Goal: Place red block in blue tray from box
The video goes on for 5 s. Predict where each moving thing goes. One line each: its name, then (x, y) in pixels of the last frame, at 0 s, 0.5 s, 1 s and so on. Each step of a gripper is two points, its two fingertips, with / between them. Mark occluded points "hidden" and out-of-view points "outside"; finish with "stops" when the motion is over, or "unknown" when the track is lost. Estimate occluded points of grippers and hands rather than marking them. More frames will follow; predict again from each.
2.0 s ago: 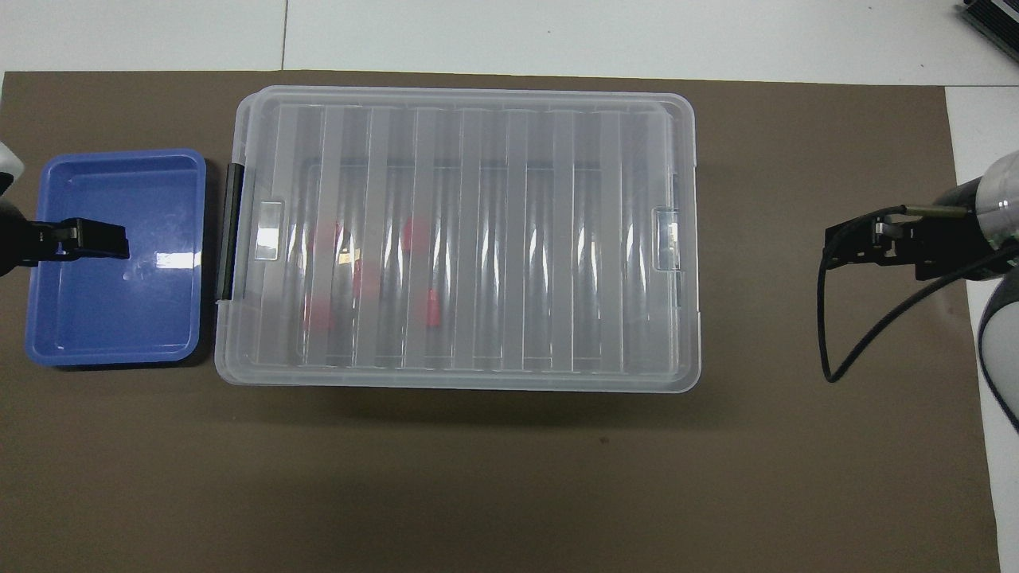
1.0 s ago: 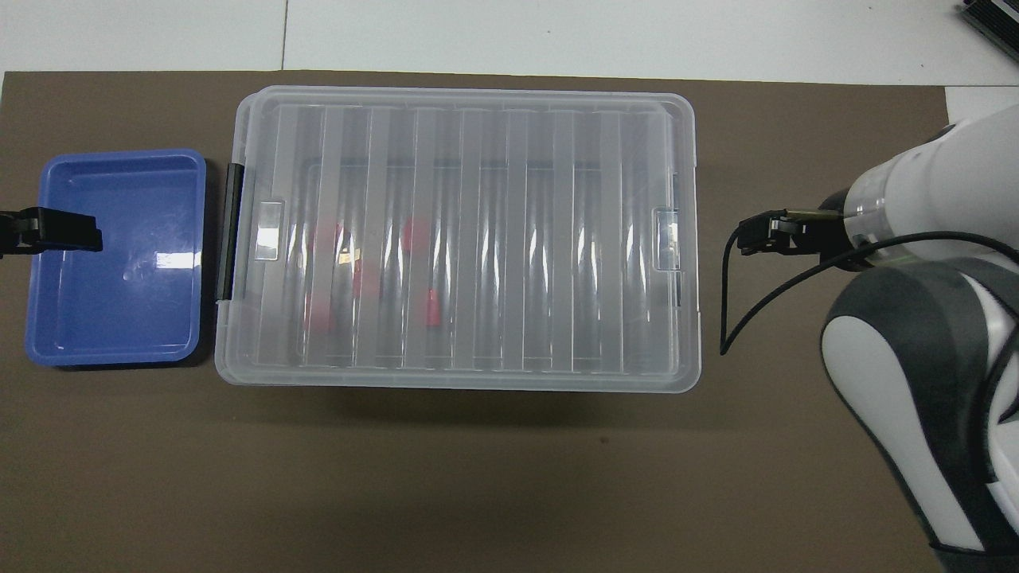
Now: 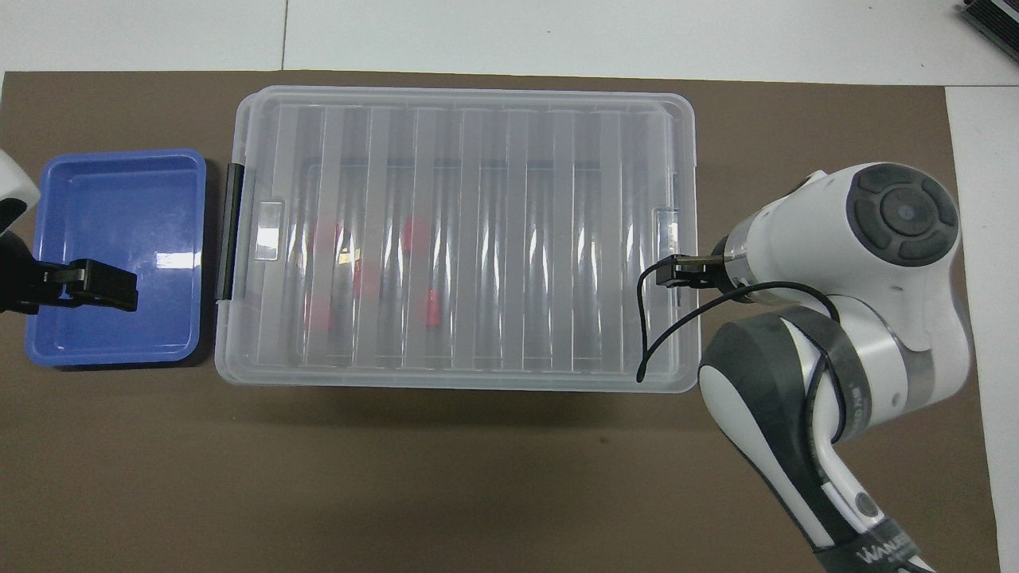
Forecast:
clear plastic box lid: (463, 237) (464, 237) (508, 237) (569, 239) (613, 241) (634, 242) stops
robot's left gripper: (131, 302)/(39, 306) (130, 360)/(35, 363) (122, 363)/(25, 367) (119, 362)/(21, 365) (170, 313)/(75, 321) (330, 272)/(257, 284) (332, 237)/(269, 267) (333, 223)/(273, 259) (343, 256)/(286, 282) (387, 274)/(333, 293) (397, 278)/(345, 293)
robot's right gripper: (736, 282)/(674, 280) (740, 290)/(680, 289) (782, 280)/(721, 284) (841, 274)/(782, 290) (883, 269)/(826, 295) (902, 270)/(846, 298) (904, 269)/(848, 297) (895, 281)/(828, 296) (851, 282)/(776, 280) (882, 256)/(796, 242) (906, 272)/(816, 256)

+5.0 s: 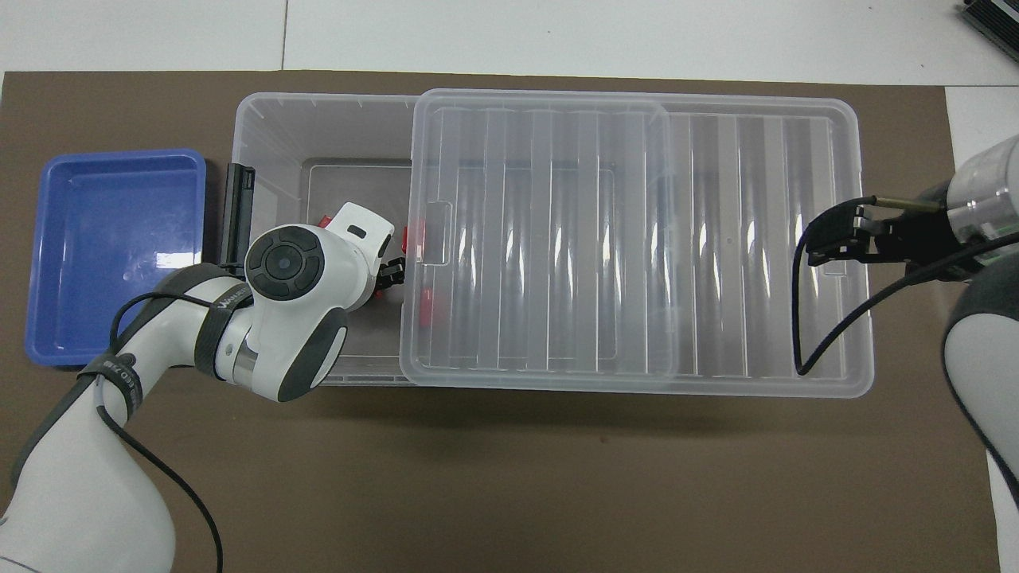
clear plastic box lid: (637, 242) (637, 242) (637, 242) (637, 242) (637, 242) (637, 242) (637, 242) (637, 242) (637, 242) (597, 240) (536, 239)
red block: (366, 280) hidden hidden (327, 278) (201, 288) (81, 302) hidden (46, 280) (97, 279) (127, 272) (134, 267)
robot's left gripper: (397, 278)/(346, 293) (396, 278)/(353, 292) (386, 283)/(367, 289) (353, 271)/(330, 277) (201, 290)/(169, 294) (103, 317)/(67, 319) outside (55, 298)/(27, 297) (111, 292)/(88, 292) (144, 277)/(123, 279) (160, 274)/(122, 278)
robot's right gripper: (906, 272)/(816, 256) (921, 271)/(832, 258) (923, 271)/(834, 259) (923, 272)/(834, 258) (922, 272)/(834, 258) (922, 266)/(837, 251) (913, 255)/(881, 247) (912, 243)/(911, 242) (877, 234)/(877, 234) (826, 237)/(825, 237) (769, 254)/(768, 254)

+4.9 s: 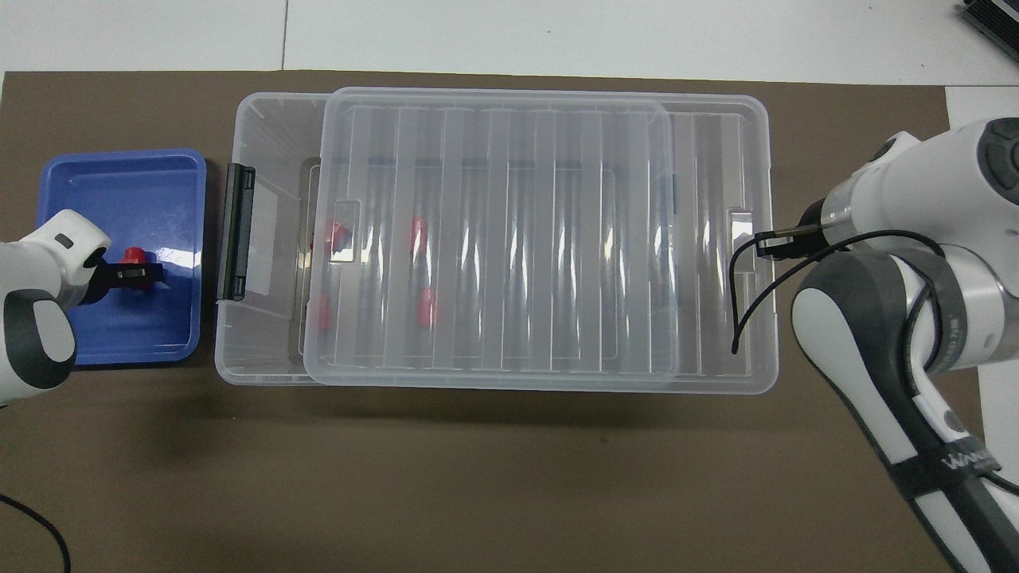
clear plastic box lid: (543, 239) (504, 238) (486, 238) (473, 237) (464, 237) stops
robot's left gripper: (159, 274)/(121, 278) (143, 271)/(92, 276) (50, 290)/outside (138, 292)/(47, 289) (151, 279)/(63, 277) (162, 280)/(75, 278) (150, 283)/(60, 281) (150, 283)/(60, 281) (150, 283)/(60, 281) (155, 272)/(66, 275) (158, 272)/(70, 275)
robot's right gripper: (777, 253)/(776, 253) (730, 263)/(730, 263) (720, 265)/(720, 266) (707, 269)/(707, 269) (702, 270)/(702, 270) (695, 272)/(694, 272) (715, 266)/(714, 266) (797, 264)/(796, 264) (866, 266)/(810, 260) (861, 253)/(777, 244) (891, 247)/(805, 234)

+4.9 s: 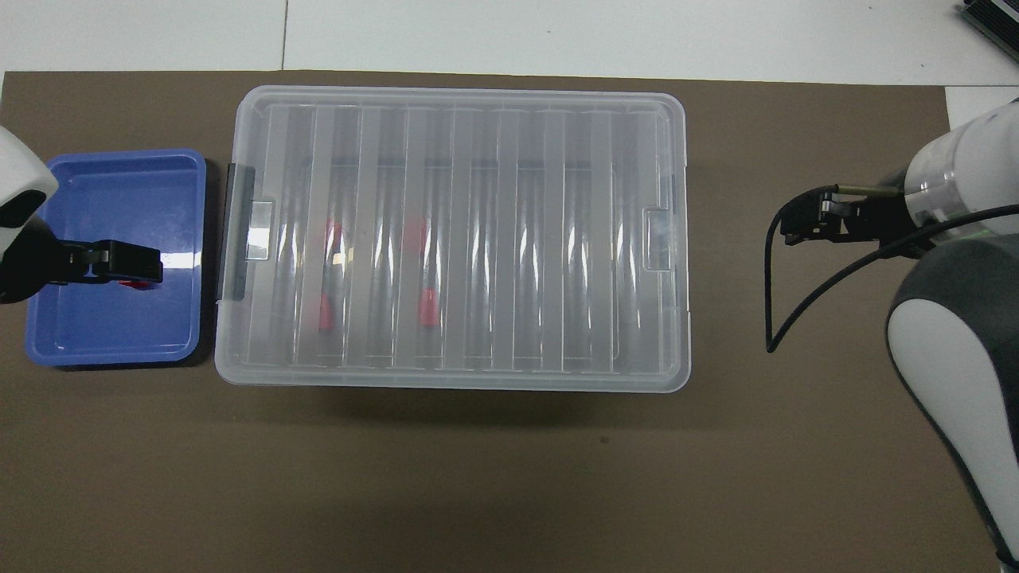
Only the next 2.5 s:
robot's right gripper: (879, 247)/(794, 236) (926, 256)/(838, 244) (945, 281)/(854, 267) (938, 287)/(850, 273) (938, 286)/(850, 272) (936, 278)/(849, 264)

